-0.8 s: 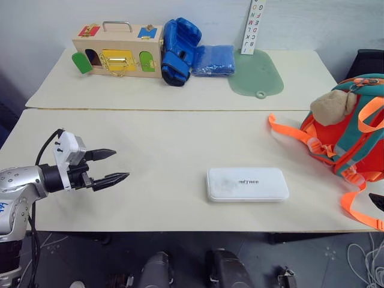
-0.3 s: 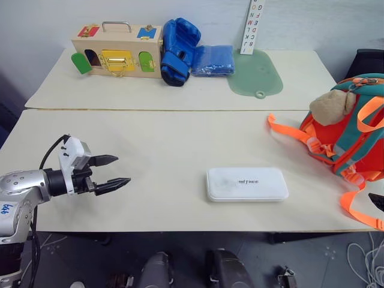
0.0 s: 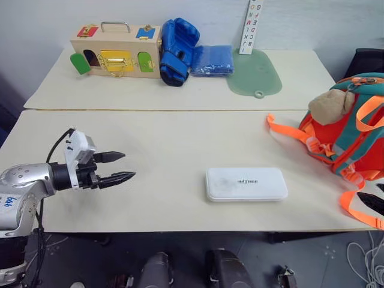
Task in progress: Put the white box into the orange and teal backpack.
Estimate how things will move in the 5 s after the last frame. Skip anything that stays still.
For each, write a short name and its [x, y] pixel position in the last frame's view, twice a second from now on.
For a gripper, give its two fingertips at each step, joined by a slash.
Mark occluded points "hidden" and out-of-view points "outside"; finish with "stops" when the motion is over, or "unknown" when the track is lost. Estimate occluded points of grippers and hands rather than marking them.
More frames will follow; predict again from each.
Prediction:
white box: [247, 184] [247, 184] [246, 184] [240, 183] [234, 183] [231, 180] [230, 177] [217, 152] [201, 119] [175, 119] [178, 102]
orange and teal backpack: [355, 129] [355, 129] [355, 129] [355, 129] [355, 129] [355, 129] [355, 129] [355, 129] [355, 129] [354, 124] [326, 129]
beige plush zipper keychain: [332, 107] [332, 107] [332, 107] [332, 107] [332, 107] [332, 107] [332, 107] [332, 107] [332, 107] [329, 97] [291, 110]
left gripper: [125, 155]/[136, 173] [174, 175]/[174, 177] [200, 176]/[200, 178] [198, 175]/[196, 177] [195, 175]/[192, 177] [215, 174]/[208, 181] [223, 171]/[217, 180] [206, 149]/[201, 158] [188, 120]/[185, 129] [168, 120]/[166, 128] [168, 106]/[165, 115]
right gripper: [356, 192]/[376, 184] [302, 182]/[304, 180] [284, 182]/[285, 180] [278, 182]/[278, 180] [271, 182]/[272, 181] [268, 183]/[268, 180] [267, 184]/[268, 182] [293, 186]/[305, 179] [334, 154]/[361, 152] [330, 129]/[358, 124] [302, 143]/[325, 129]

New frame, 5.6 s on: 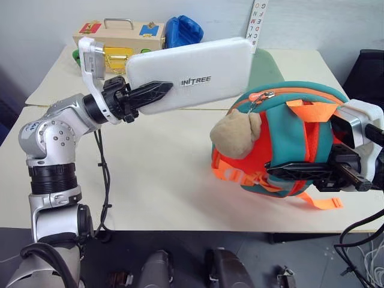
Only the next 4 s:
white box: [190, 76] [199, 111] [247, 130] hidden hidden hidden hidden hidden hidden
orange and teal backpack: [283, 139] [284, 140] [283, 139] [277, 139] [272, 139] stops
beige plush zipper keychain: [235, 134] [234, 138] [229, 138] [219, 134] [211, 127] [202, 122] [189, 119] [189, 157] [189, 161]
left gripper: [173, 85]/[170, 94] [183, 116]/[181, 110] [234, 132]/[233, 123] [218, 138]/[216, 121] [187, 139]/[184, 112] [200, 131]/[197, 110] [197, 126]/[194, 110] [193, 162]/[191, 151] [157, 164]/[151, 142]
right gripper: [266, 170]/[282, 145] [265, 172]/[282, 147] [258, 173]/[275, 147] [251, 172]/[268, 147] [247, 170]/[264, 145] [246, 168]/[264, 144] [247, 170]/[264, 145] [247, 166]/[264, 143] [310, 178]/[318, 156]

